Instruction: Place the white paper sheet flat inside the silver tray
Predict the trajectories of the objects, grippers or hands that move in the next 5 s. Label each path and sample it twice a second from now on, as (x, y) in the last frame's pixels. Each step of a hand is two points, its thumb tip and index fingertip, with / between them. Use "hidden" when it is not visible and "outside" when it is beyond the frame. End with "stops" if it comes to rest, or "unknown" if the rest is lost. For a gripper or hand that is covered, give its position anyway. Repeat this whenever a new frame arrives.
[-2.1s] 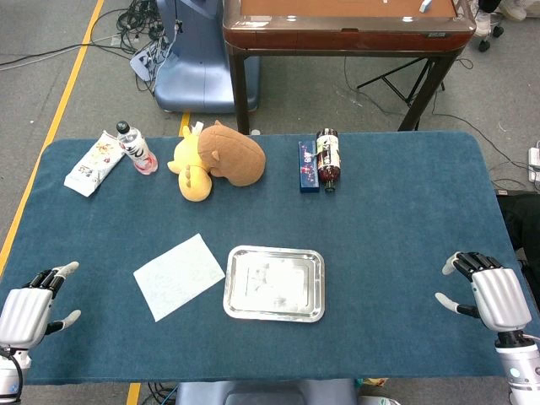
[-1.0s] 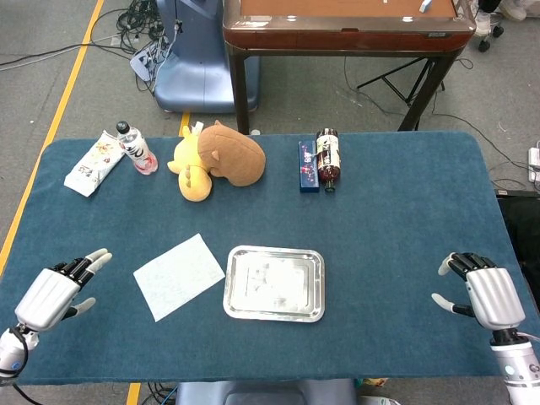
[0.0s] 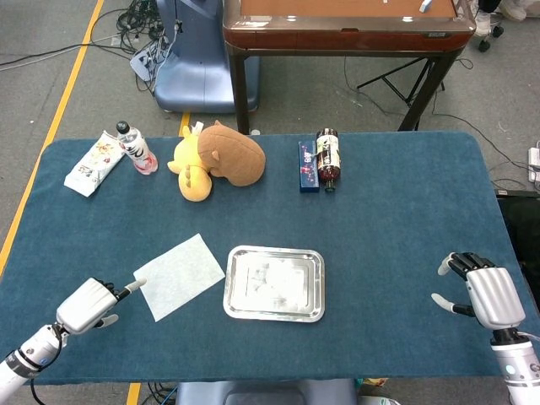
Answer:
left robot hand: (116, 317)/(144, 281) (124, 321)/(144, 295) (133, 324)/(151, 301) (135, 319)/(153, 297) (141, 316)/(156, 297) (144, 315)/(159, 296) (145, 315)/(160, 297) stops

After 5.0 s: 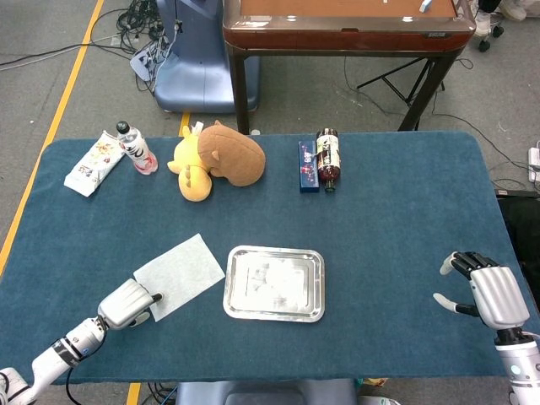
white paper sheet: (179, 277) (179, 277) (178, 278) (178, 277) (179, 276) (181, 272) (179, 268) (184, 265) (189, 266) (196, 264) (209, 262)
left robot hand: (148, 315)/(160, 299) (151, 313)/(161, 301) (154, 311)/(162, 302) (156, 308)/(161, 302) (157, 302)/(160, 298) (159, 294)/(161, 291) (154, 283)/(156, 278) (166, 280)/(168, 276) (180, 276)/(183, 272) (190, 272)/(192, 268) (197, 268)/(199, 263)

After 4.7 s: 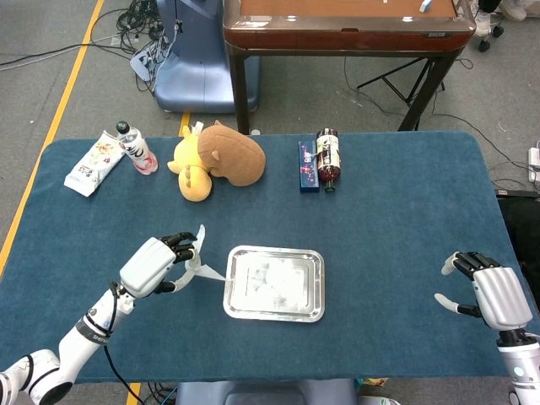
white paper sheet: (200, 262) (215, 262) (232, 267) (241, 284) (235, 286) (233, 285) (238, 286) (246, 286) (252, 285) (255, 284) (258, 285)
left robot hand: (193, 271)/(196, 267) (199, 266)/(202, 261) (207, 262)/(210, 258) (214, 268)/(216, 265) (207, 272)/(210, 269) (201, 275)/(204, 271) (206, 278)/(209, 274) (214, 279)/(216, 276) (219, 278)/(221, 274) (221, 279)/(224, 276) (224, 286)/(226, 282)
right robot hand: (435, 295)/(443, 273) (435, 295)/(442, 273) (435, 295)/(442, 273) (436, 295)/(444, 273) (437, 294)/(445, 273) (438, 294)/(446, 273) (440, 294)/(449, 272) (446, 297)/(455, 274) (452, 299)/(462, 277) (455, 305)/(464, 282) (455, 309)/(464, 285)

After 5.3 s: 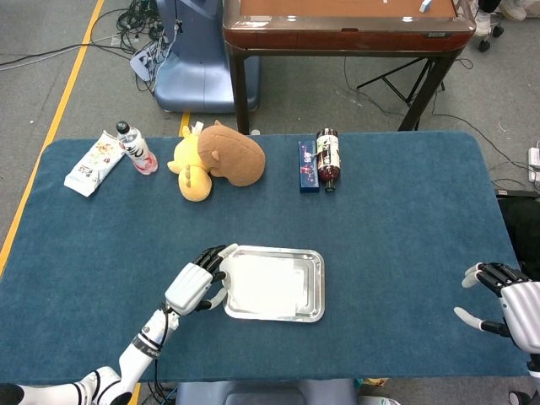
white paper sheet: (261, 285) (264, 285) (266, 285) (270, 284) (273, 284) (275, 284) (274, 284) (272, 285) stops
left robot hand: (225, 290)/(228, 287) (228, 295)/(238, 279) (230, 299)/(246, 272) (232, 300)/(251, 270) (237, 299)/(256, 268) (238, 292)/(257, 263) (235, 289)/(253, 259) (233, 290)/(251, 257) (231, 291)/(252, 255) (226, 288)/(247, 251) (220, 287)/(244, 253)

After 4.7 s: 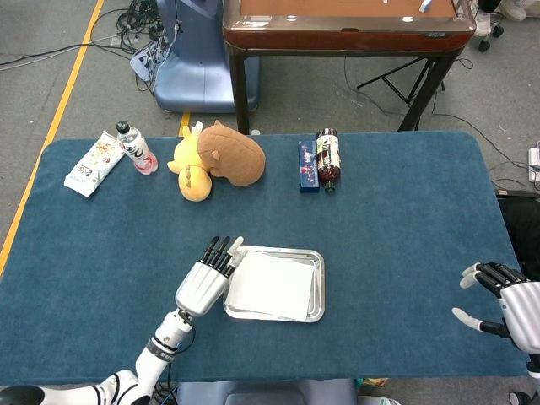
left robot hand: (224, 287)/(246, 251) (218, 288)/(242, 255) (222, 300)/(245, 278) (226, 311)/(247, 298) (227, 313)/(248, 300) (228, 315)/(248, 303) (229, 315)/(247, 303) (228, 315)/(246, 303) (229, 318)/(248, 306) (231, 319)/(251, 307) (234, 319)/(253, 307)
right robot hand: (453, 309)/(462, 286) (452, 309)/(461, 285) (454, 310)/(463, 286) (455, 310)/(465, 287) (456, 311)/(468, 290) (458, 311)/(471, 292) stops

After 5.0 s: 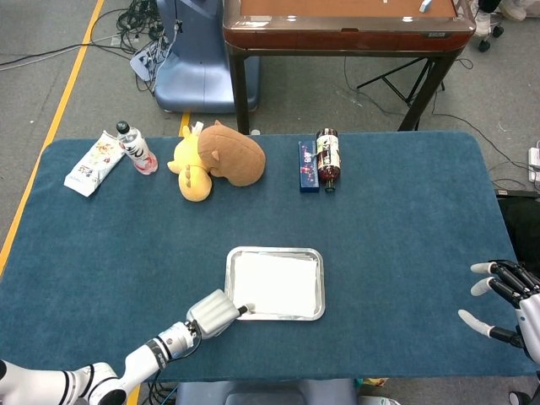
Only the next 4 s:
left robot hand: (234, 319)/(253, 307) (236, 320)/(257, 307) (235, 317)/(256, 302) (233, 309)/(255, 292) (233, 299)/(256, 279) (229, 289)/(253, 265) (198, 272)/(220, 241) (147, 273)/(163, 246) (96, 293)/(108, 266)
right robot hand: (459, 311)/(472, 293) (460, 311)/(473, 293) (462, 311)/(476, 292) (463, 311)/(477, 292) (462, 311)/(477, 292) (462, 310)/(476, 292) (458, 308)/(471, 290) (452, 307)/(464, 288) (444, 306)/(455, 287)

